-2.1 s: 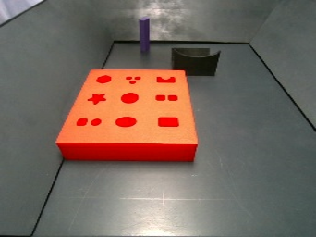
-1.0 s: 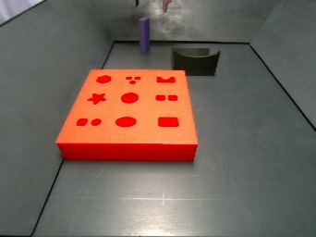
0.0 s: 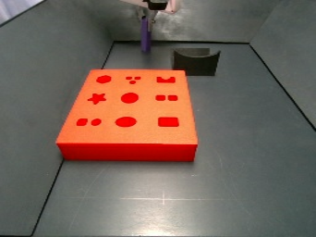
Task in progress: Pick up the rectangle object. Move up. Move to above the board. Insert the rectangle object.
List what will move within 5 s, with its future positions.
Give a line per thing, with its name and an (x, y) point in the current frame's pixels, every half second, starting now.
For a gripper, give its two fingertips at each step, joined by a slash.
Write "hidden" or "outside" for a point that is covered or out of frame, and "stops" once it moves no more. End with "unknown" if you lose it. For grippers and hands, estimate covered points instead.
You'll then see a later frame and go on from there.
purple rectangular block: (146, 35) (146, 35) (148, 34) (147, 20) (145, 10) (144, 4) hidden hidden hidden hidden hidden
gripper: (152, 31)/(143, 28) (152, 31)/(143, 28) (154, 30)/(145, 28) (153, 15)/(143, 13) outside outside outside outside outside outside outside

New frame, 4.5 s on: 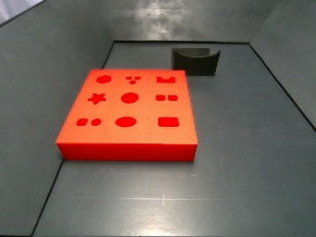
purple rectangular block: hidden hidden hidden hidden hidden (142, 10) (147, 22) (164, 37) (179, 59) (177, 81) (172, 99)
gripper: outside outside outside outside outside outside outside (172, 27)/(162, 19) (185, 61)/(180, 51) (179, 82)/(177, 70) (174, 99)/(172, 86)

